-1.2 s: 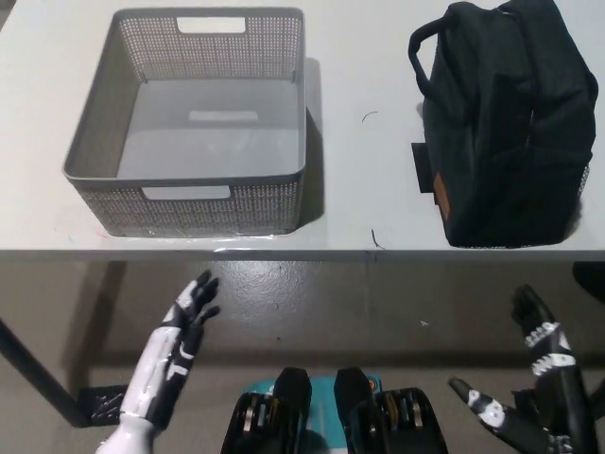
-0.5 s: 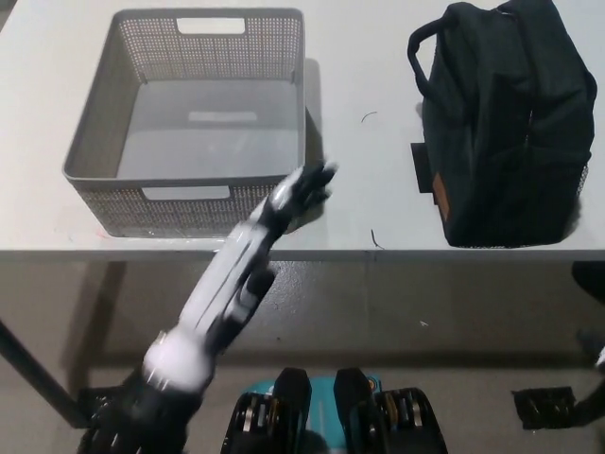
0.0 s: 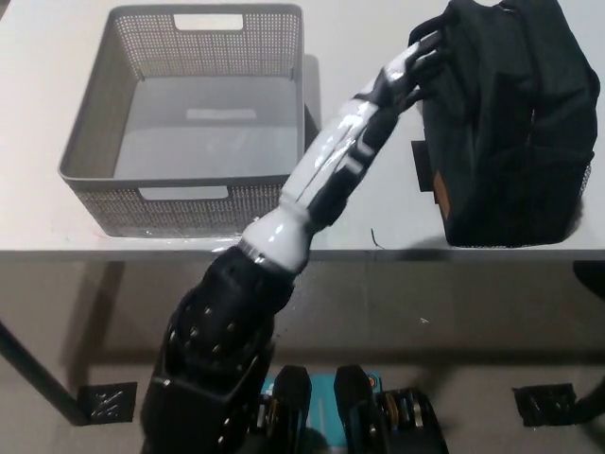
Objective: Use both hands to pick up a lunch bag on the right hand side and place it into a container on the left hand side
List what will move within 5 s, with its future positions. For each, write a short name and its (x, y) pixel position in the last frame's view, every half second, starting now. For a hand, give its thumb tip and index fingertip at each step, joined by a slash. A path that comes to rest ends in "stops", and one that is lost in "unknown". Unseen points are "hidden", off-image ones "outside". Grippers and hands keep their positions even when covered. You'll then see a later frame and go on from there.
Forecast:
black lunch bag: (510, 121) (510, 121) (510, 121) (510, 121) (510, 121) (510, 121) (509, 119) (482, 108) (441, 95) (456, 50) (469, 16)
left robot hand: (391, 112)/(440, 36) (432, 3)/(473, 0) (454, 0)/(488, 0) (451, 0)/(469, 14) (426, 13)/(440, 39) (421, 59)/(435, 86) (425, 101)/(436, 127) (420, 100)/(430, 120) (397, 82)/(408, 101) (402, 32)/(414, 53) (406, 7)/(420, 14)
right robot hand: outside outside outside outside outside outside (584, 186)/(595, 149) (544, 164)/(557, 115) (493, 137)/(501, 92) (505, 87)/(520, 44) (522, 25)/(533, 11)

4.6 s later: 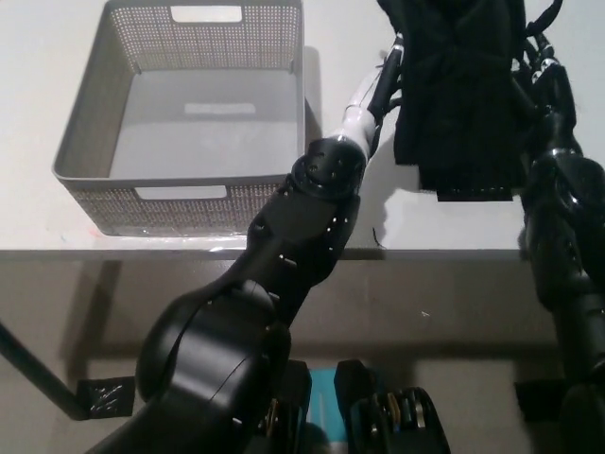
black lunch bag: (460, 40) (471, 11) (363, 1) (224, 0) (177, 6) (195, 41) (167, 69) (166, 74) (170, 75) (173, 76) (176, 76)
left robot hand: (404, 21)/(416, 42) (406, 3)/(421, 7) outside (112, 0)/(128, 0) (83, 0)/(106, 0) (121, 34)/(141, 40) (31, 37)/(32, 10) outside (11, 52)/(28, 0) (64, 208)/(99, 133) (130, 370)/(166, 294)
right robot hand: (509, 76)/(525, 33) (526, 13)/(535, 6) outside (269, 0)/(265, 0) (232, 0)/(246, 0) (247, 49)/(259, 14) (372, 14)/(423, 3) (458, 0)/(539, 0) (456, 69)/(540, 0) (474, 242)/(551, 125) (461, 392)/(518, 287)

